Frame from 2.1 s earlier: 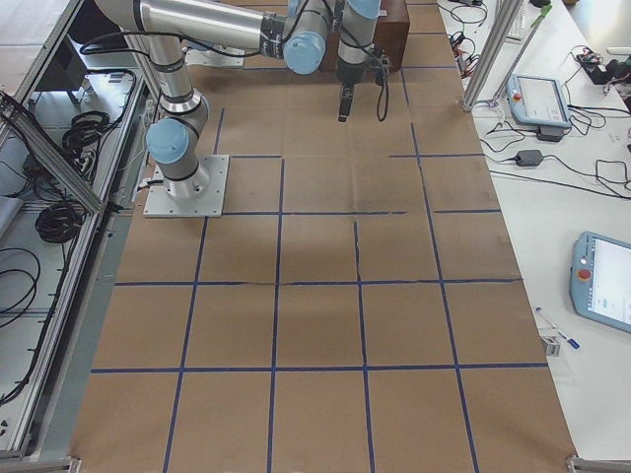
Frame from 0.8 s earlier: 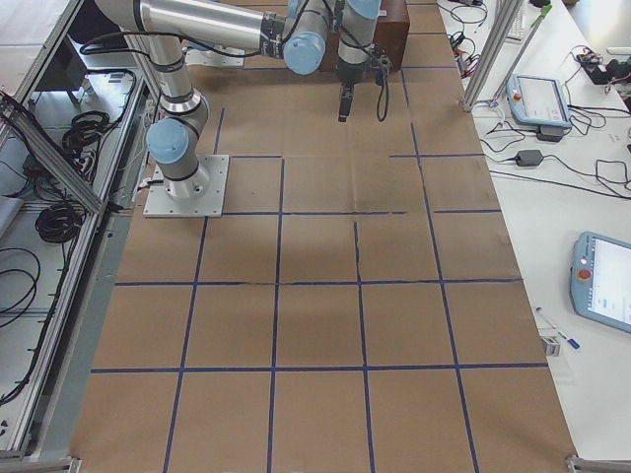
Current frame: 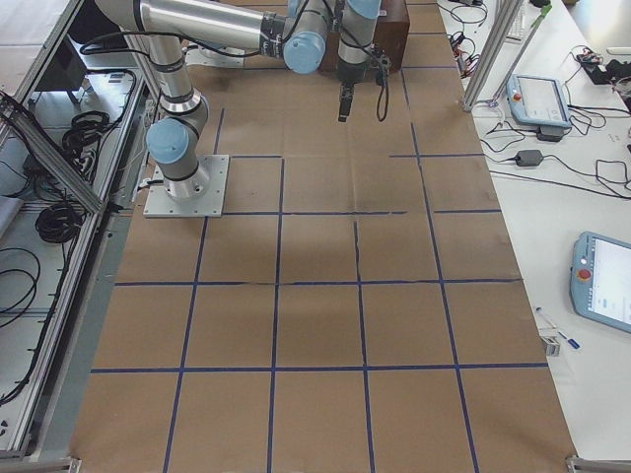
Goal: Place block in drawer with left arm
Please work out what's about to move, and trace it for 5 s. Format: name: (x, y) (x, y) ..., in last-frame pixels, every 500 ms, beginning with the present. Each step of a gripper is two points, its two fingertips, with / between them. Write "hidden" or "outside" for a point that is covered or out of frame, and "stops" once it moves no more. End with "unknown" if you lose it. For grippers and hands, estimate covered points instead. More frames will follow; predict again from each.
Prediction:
robot's left gripper: outside outside outside outside outside outside outside outside stops

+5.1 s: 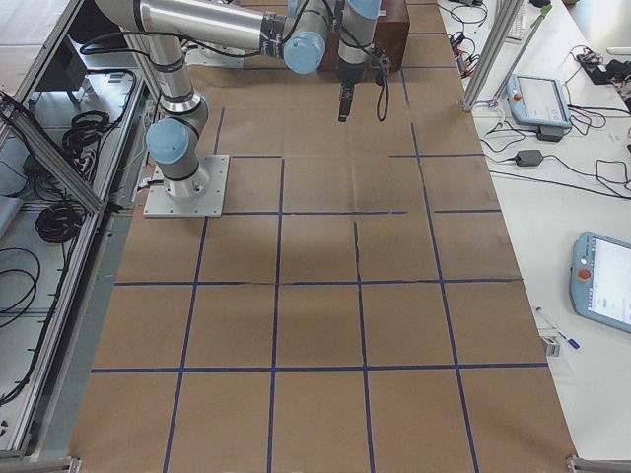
robot's left gripper: outside/(353, 1) outside outside outside outside outside outside outside outside outside outside

